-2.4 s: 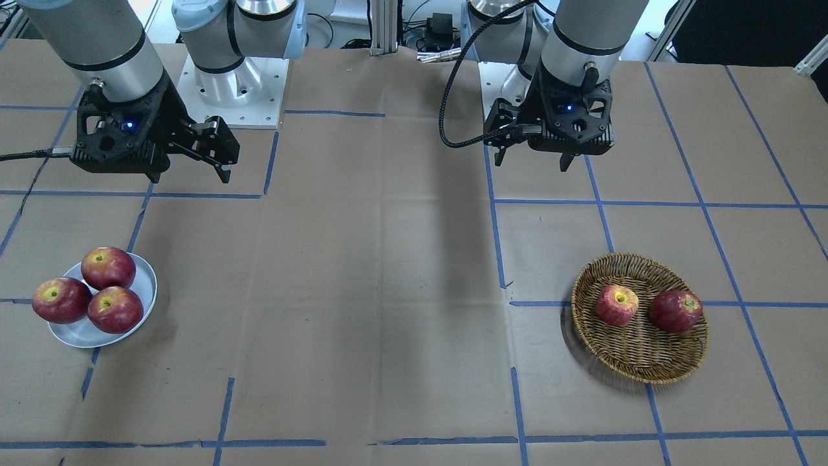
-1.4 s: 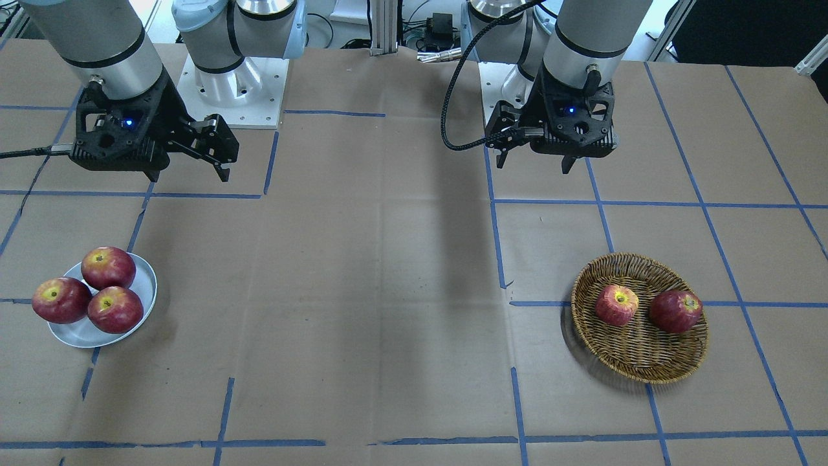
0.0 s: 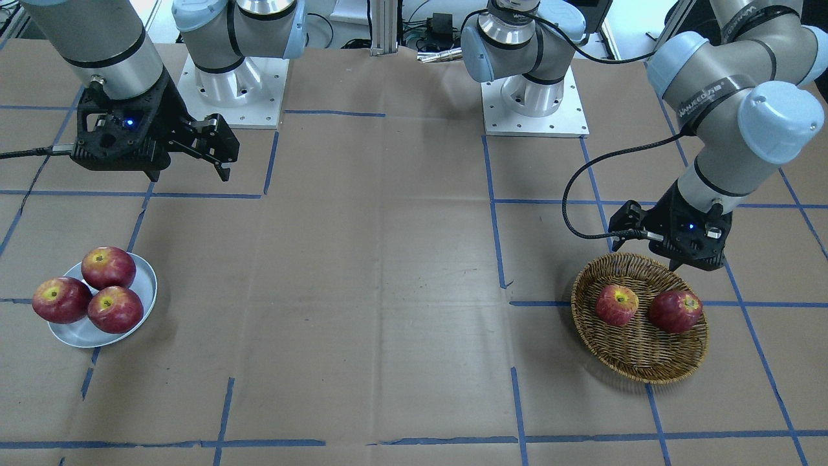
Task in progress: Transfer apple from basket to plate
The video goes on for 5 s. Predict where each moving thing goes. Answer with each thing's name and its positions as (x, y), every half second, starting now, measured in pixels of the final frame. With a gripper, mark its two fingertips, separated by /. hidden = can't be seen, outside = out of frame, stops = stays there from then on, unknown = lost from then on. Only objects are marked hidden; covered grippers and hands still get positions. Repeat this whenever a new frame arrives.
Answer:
red-yellow apple: (617, 304) (617, 304) (617, 304) (617, 304) (619, 306) (604, 302) (552, 287) (495, 274) (425, 288) (392, 301) (377, 306)
robot's left gripper: (667, 265)/(615, 247) (658, 294)/(610, 274) (648, 300)/(602, 279) (638, 309)/(595, 288) (629, 314)/(597, 299) (630, 309)/(603, 297) (589, 287)/(558, 278) (501, 279)/(468, 275) (425, 293)/(395, 290) (398, 307)/(370, 303) (395, 307)/(367, 304)

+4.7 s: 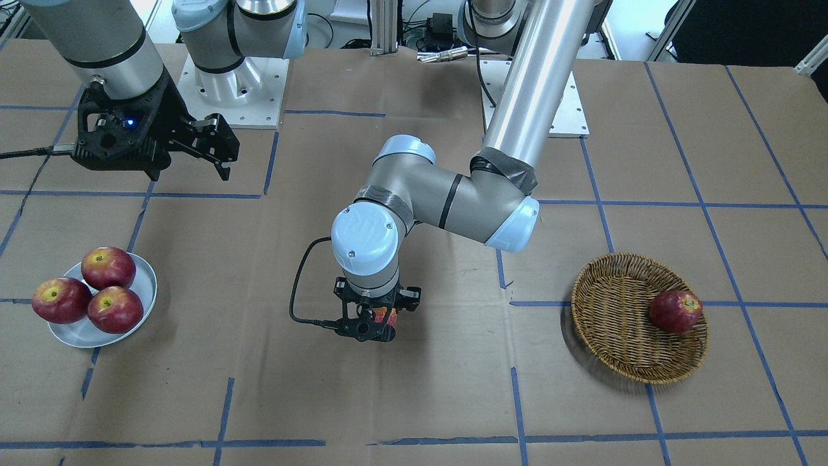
robot's left gripper: (396, 308)/(368, 304) (394, 307)/(367, 303) (394, 306)/(363, 302) (397, 307)/(357, 301) (446, 284)/(391, 278) (543, 220)/(478, 213) (573, 197)/(505, 190) (585, 197)/(516, 191) stops
robot's right gripper: (225, 175)/(161, 176) (225, 175)/(161, 176) (225, 175)/(161, 176) (225, 175)/(161, 176) (225, 175)/(161, 176) (226, 179)/(163, 178) (273, 203)/(211, 200) (357, 250)/(301, 245) (390, 291)/(339, 287) (405, 308)/(357, 304) (399, 303)/(354, 300)

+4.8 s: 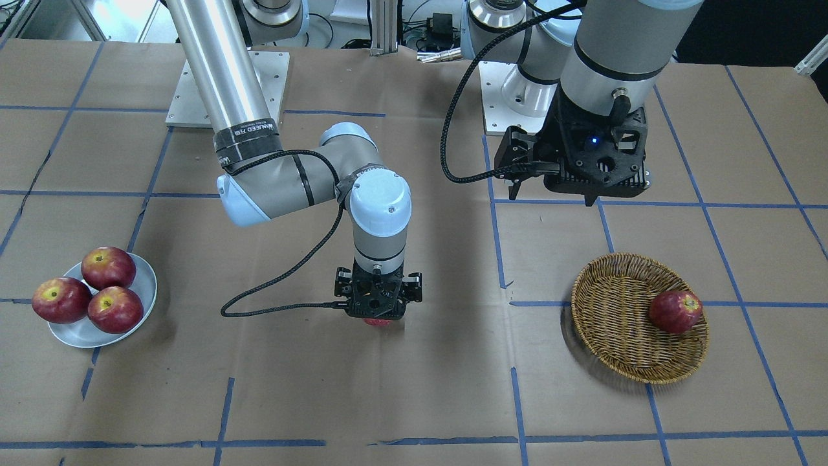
red-yellow apple: (376, 306) (376, 307) (361, 313) (317, 316) (192, 300) (62, 282) (63, 279) (65, 277) (69, 278) (73, 278) (76, 278)
robot's right gripper: (402, 304)/(356, 301) (393, 307)/(352, 304) (385, 315)/(355, 312) (341, 316)/(306, 313) (197, 297)/(157, 298) (93, 279)/(53, 283) (86, 276)/(50, 280) (92, 279)/(56, 283) (97, 281)/(58, 285) (95, 277)/(37, 282) (104, 248)/(40, 251)

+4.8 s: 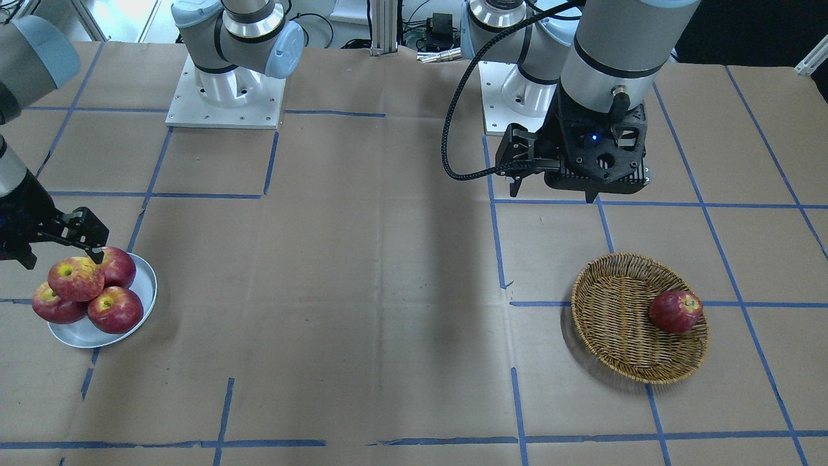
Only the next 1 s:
robot's right gripper: (98, 262)/(35, 267) (141, 213)/(78, 211) (226, 181)/(162, 177)

